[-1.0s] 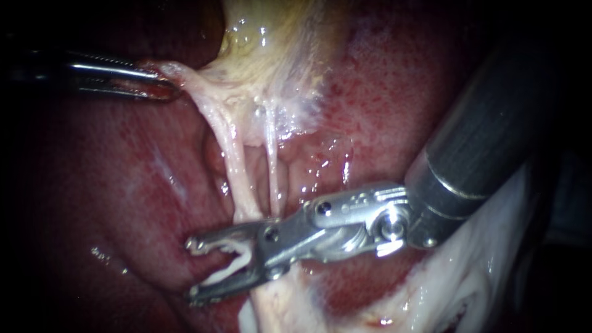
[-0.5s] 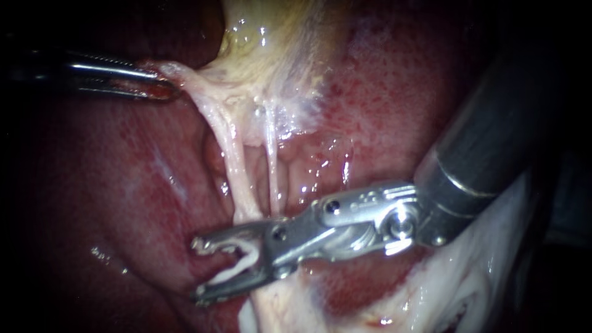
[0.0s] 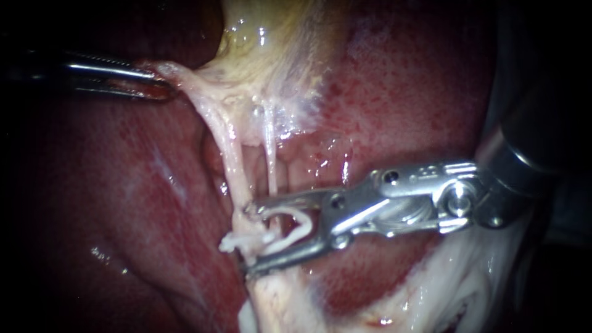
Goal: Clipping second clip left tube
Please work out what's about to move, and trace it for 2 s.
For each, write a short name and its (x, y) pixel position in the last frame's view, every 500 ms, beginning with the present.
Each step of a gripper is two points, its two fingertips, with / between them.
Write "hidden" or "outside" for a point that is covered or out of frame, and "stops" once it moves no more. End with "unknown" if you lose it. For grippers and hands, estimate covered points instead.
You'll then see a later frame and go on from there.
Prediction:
white surgical clip: (286, 229) (292, 208) (259, 224) (239, 236) (234, 252)
right gripper: (246, 210)/(248, 272) (262, 189)/(253, 241) (228, 206)/(220, 256) (206, 219)/(202, 266) (198, 240)/(198, 280)

